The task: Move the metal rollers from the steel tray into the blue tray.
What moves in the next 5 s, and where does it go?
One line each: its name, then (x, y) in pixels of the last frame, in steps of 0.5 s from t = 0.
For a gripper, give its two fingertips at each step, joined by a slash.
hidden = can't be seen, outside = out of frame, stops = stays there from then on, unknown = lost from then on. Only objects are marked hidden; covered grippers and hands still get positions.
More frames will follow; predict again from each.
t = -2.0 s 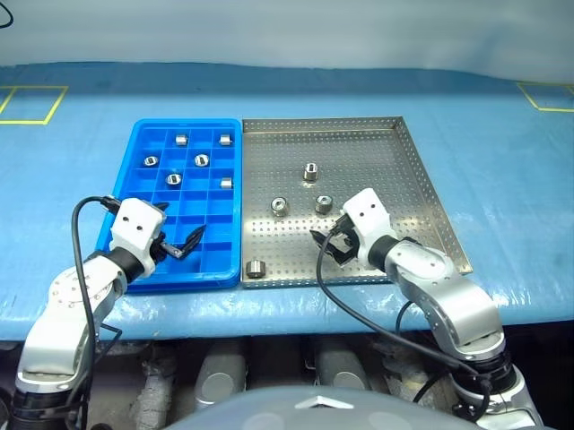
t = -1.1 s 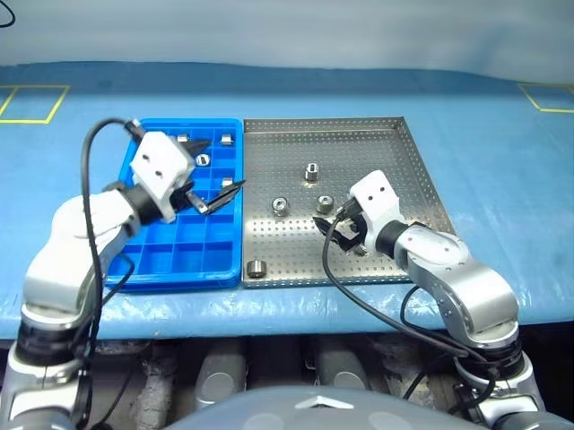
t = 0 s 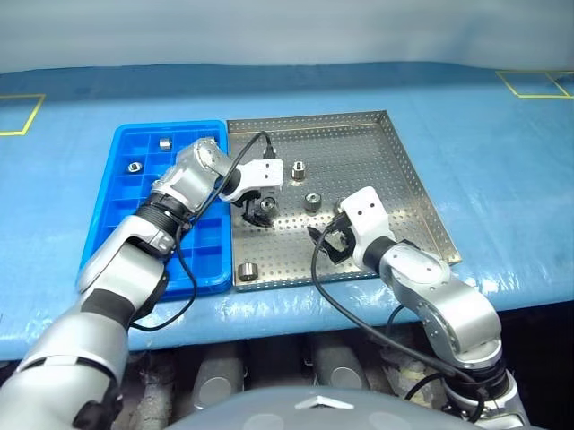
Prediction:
metal roller: (268, 207) (267, 208) (203, 172) hidden (146, 202) hidden hidden (127, 211) (144, 202) stops
metal roller: (248, 271) (247, 271) (250, 271) (257, 268) (258, 268) (254, 269) (246, 272) (250, 269) (260, 268) (260, 264) (261, 256)
metal roller: (312, 202) (310, 202) hidden (326, 204) (326, 204) hidden (308, 201) hidden (328, 204) stops
metal roller: (298, 170) (296, 170) (301, 170) (311, 172) (312, 172) (306, 171) (295, 170) (300, 170) (316, 172) stops
metal roller: (343, 206) (341, 205) (346, 207) (355, 209) (356, 210) (350, 208) (341, 205) (346, 206) (361, 210) stops
left gripper: (277, 189)/(273, 225) (273, 202)/(272, 219) (207, 164)/(213, 176) (145, 187)/(159, 190) (136, 196)/(153, 198) (214, 156)/(242, 183) (237, 165)/(256, 201) (202, 193)/(231, 228) (199, 229)/(230, 262) (217, 235)/(245, 272) (213, 234)/(243, 269)
right gripper: (307, 227)/(342, 207) (304, 225)/(340, 206) (267, 225)/(300, 203) (244, 231)/(272, 201) (243, 235)/(271, 204) (260, 230)/(289, 201) (268, 233)/(299, 205) (263, 247)/(284, 214) (250, 273)/(261, 238) (257, 271)/(264, 251) (257, 263)/(265, 248)

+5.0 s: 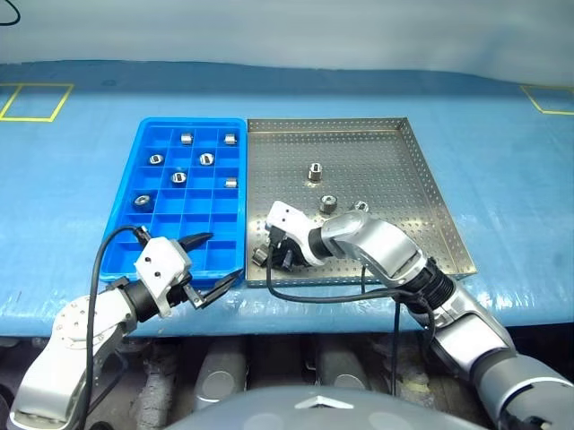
metal roller: (143, 202) (141, 203) (147, 201) (156, 196) (163, 193) (149, 200) (123, 213) (116, 218) (104, 226) (104, 226) hidden
metal roller: (261, 256) (279, 177) (228, 181) (205, 190) (210, 193) (209, 198) hidden (176, 211) (165, 215) (165, 215) (196, 203)
metal roller: (328, 204) hidden (334, 205) (339, 207) (346, 210) hidden (310, 201) (305, 200) (295, 199) (276, 169) (176, 184)
metal roller: hidden (366, 245) (371, 247) (378, 251) (385, 254) hidden (352, 239) (348, 238) hidden hidden (363, 243)
metal roller: (315, 172) hidden (321, 173) (327, 174) (335, 176) hidden (296, 169) (292, 169) hidden hidden (309, 170)
metal roller: (360, 210) hidden (364, 212) (370, 215) (377, 219) hidden (342, 204) (336, 203) (325, 201) (325, 201) (353, 209)
left gripper: (213, 234)/(243, 269) (205, 233)/(237, 266) (177, 245)/(215, 271) (158, 253)/(202, 274) (169, 233)/(212, 257) (206, 188)/(245, 214) (253, 152)/(284, 175) (290, 175)/(309, 202) (297, 187)/(316, 210) (277, 162)/(294, 175) (172, 176)/(196, 181)
right gripper: (257, 263)/(265, 248) (274, 184)/(283, 171) (223, 187)/(233, 174) (201, 197)/(210, 183) (214, 180)/(234, 163) (252, 165)/(287, 147) (316, 191)/(352, 181) (309, 198)/(349, 184) (299, 219)/(337, 201) (283, 220)/(320, 203) (248, 234)/(276, 209)

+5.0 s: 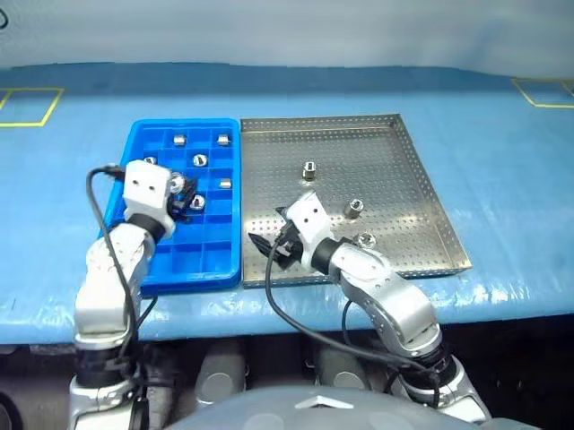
metal roller: hidden (150, 199) (148, 200) hidden (118, 217) (93, 233) (79, 243) (82, 241) (86, 238) (95, 232) (98, 229)
metal roller: (196, 203) (203, 200) (205, 200) (205, 200) hidden (156, 219) (144, 226) (146, 225) (150, 223) (157, 219) (160, 217)
metal roller: (176, 184) (160, 211) (166, 229) (165, 231) (144, 240) (123, 255) (111, 264) (113, 262) (117, 260) (125, 254) (128, 252)
metal roller: (363, 243) (369, 246) (370, 246) (364, 244) (347, 238) (330, 233) (318, 235) (311, 229) (309, 231) (315, 234) (316, 234)
metal roller: (309, 170) (316, 172) (317, 173) (310, 172) (290, 170) (268, 169) (256, 170) (258, 170) (261, 170) (269, 169) (272, 169)
metal roller: (353, 209) (360, 211) (361, 211) (354, 209) (340, 205) hidden (304, 197) hidden hidden (318, 200) (320, 200)
left gripper: (172, 176)/(196, 181) (155, 204)/(180, 206) (152, 213)/(185, 213) (206, 165)/(248, 181) (303, 170)/(328, 201) (333, 206)/(351, 236) (331, 220)/(344, 241) (327, 219)/(333, 231) (316, 207)/(338, 233) (311, 216)/(328, 246) (314, 223)/(324, 242)
right gripper: (248, 234)/(276, 209) (236, 242)/(261, 213) (238, 243)/(261, 214) (277, 236)/(305, 214) (322, 241)/(356, 225) (327, 246)/(362, 231) (323, 246)/(360, 231) (321, 238)/(357, 222) (317, 235)/(352, 219) stops

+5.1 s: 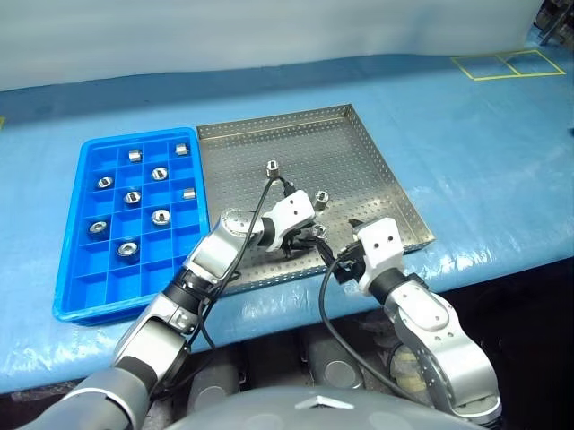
metal roller: (99, 229) (97, 230) (124, 215) (152, 198) (158, 195) (152, 198) (141, 203) (140, 204) (139, 204) (142, 202) (160, 193)
metal roller: (161, 217) (160, 218) (183, 208) (209, 198) (213, 197) (208, 199) (199, 202) (198, 202) (197, 202) (199, 201) (213, 196)
metal roller: (128, 252) (126, 253) (150, 238) (175, 223) (179, 221) (174, 224) (164, 228) (164, 229) (163, 229) hidden (181, 220)
metal roller: (316, 234) (296, 190) (212, 204) (141, 238) (133, 242) hidden (126, 263) (126, 264) (125, 264) (125, 265) hidden
metal roller: (273, 169) hidden hidden (322, 173) (326, 175) (326, 175) hidden (309, 171) (298, 166) (251, 158) (209, 198)
metal roller: (320, 200) (318, 200) (340, 206) (364, 213) (368, 215) (368, 215) hidden hidden hidden hidden (373, 216)
left gripper: (315, 225)/(324, 240) (291, 183)/(303, 197) (203, 200)/(223, 209) (129, 236)/(153, 240) (130, 228)/(164, 234) (180, 208)/(225, 222) (260, 206)/(295, 232) (275, 217)/(306, 247) (263, 214)/(297, 242) (203, 208)/(246, 227) (166, 233)/(214, 246)
right gripper: (315, 236)/(349, 219) (323, 244)/(358, 228) (274, 249)/(302, 224) (226, 258)/(245, 222) (217, 264)/(234, 227) (240, 232)/(262, 203) (281, 173)/(313, 161) (294, 168)/(321, 163) (290, 166)/(307, 161) (243, 164)/(258, 152) (204, 205)/(215, 191)

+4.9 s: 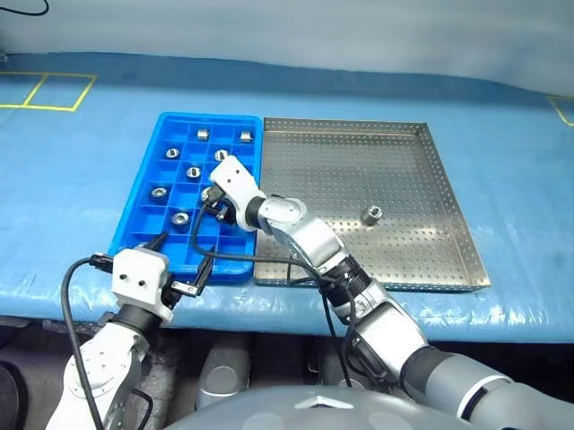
metal roller: (159, 193) (164, 192) (163, 192) (160, 194) (136, 205) (125, 212) (124, 212) (134, 206) (148, 200) (161, 194) hidden
metal roller: (213, 196) hidden (219, 196) (216, 197) (194, 203) (184, 206) (183, 207) (192, 204) (204, 200) (216, 197) (199, 203)
metal roller: (180, 220) (184, 219) (184, 219) (182, 220) (160, 230) (150, 235) (149, 236) (158, 231) (170, 226) (182, 221) hidden
metal roller: hidden (148, 248) (147, 249) hidden (125, 266) (116, 272) (116, 273) (119, 271) hidden hidden hidden
metal roller: (210, 194) (213, 211) (235, 216) (241, 227) hidden (207, 237) (210, 236) (213, 235) hidden hidden (221, 235)
metal roller: (371, 215) (376, 218) (376, 218) (378, 219) hidden (348, 205) (322, 199) (271, 200) (241, 225) (211, 249) (192, 260)
left gripper: (167, 232)/(214, 245) (165, 235)/(213, 247) (168, 230)/(216, 244) (186, 221)/(232, 241) (247, 208)/(280, 236) (265, 214)/(295, 244) (249, 214)/(282, 240) (209, 212)/(249, 232) (193, 216)/(236, 235) (177, 221)/(223, 239) (196, 197)/(237, 218)
right gripper: (205, 201)/(216, 187) (207, 218)/(219, 204) (223, 222)/(239, 205) (232, 223)/(261, 195) (316, 194)/(351, 184) (332, 201)/(355, 196) (312, 201)/(330, 194) (264, 207)/(281, 190) (237, 230)/(256, 206) (210, 254)/(231, 223) (259, 221)/(290, 195)

